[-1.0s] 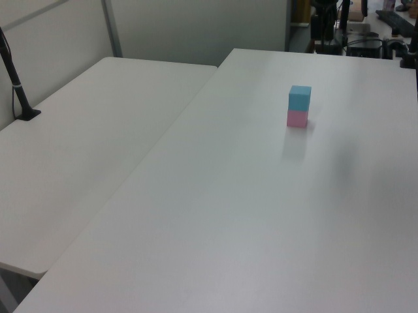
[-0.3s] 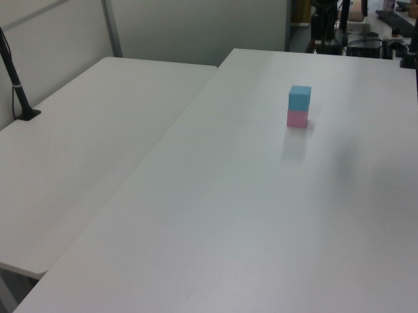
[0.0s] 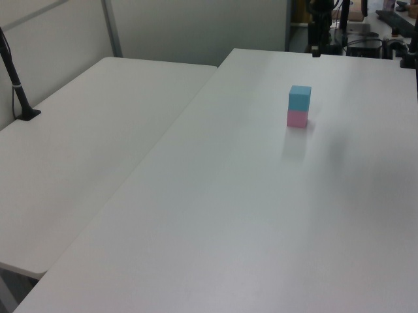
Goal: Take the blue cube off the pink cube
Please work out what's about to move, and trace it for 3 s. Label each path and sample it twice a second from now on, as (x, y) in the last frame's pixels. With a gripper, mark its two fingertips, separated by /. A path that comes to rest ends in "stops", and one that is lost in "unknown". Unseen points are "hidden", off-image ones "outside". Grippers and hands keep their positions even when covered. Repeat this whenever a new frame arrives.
blue cube: (300, 98) (300, 98) (300, 98) (300, 98) (300, 95) (280, 113) (256, 156)
gripper: (325, 47)/(317, 59) (313, 69)/(308, 83) (306, 83)/(302, 98) (304, 91)/(301, 105) (305, 92)/(302, 101) (283, 111)/(280, 121) (260, 152)/(257, 164)

